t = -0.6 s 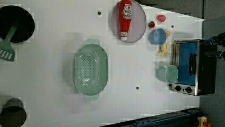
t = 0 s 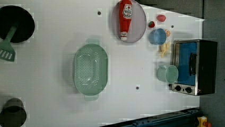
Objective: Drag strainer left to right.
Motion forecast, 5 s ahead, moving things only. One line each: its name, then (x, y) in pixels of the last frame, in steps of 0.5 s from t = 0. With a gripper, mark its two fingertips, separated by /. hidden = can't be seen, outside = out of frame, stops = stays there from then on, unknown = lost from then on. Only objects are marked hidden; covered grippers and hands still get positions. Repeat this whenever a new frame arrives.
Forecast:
green oval strainer: (91, 69) (91, 69) (91, 69) (91, 69) (94, 70) (97, 70) (103, 69) (109, 69) (119, 66) (136, 65) (143, 67)
black robot gripper: outside outside outside (97, 68)/(103, 87) (99, 66)/(103, 83) (100, 63)/(103, 79) (106, 62)/(108, 78) (113, 62)/(114, 78) (123, 60)/(124, 75) (139, 58)/(139, 72) (146, 60)/(147, 74)

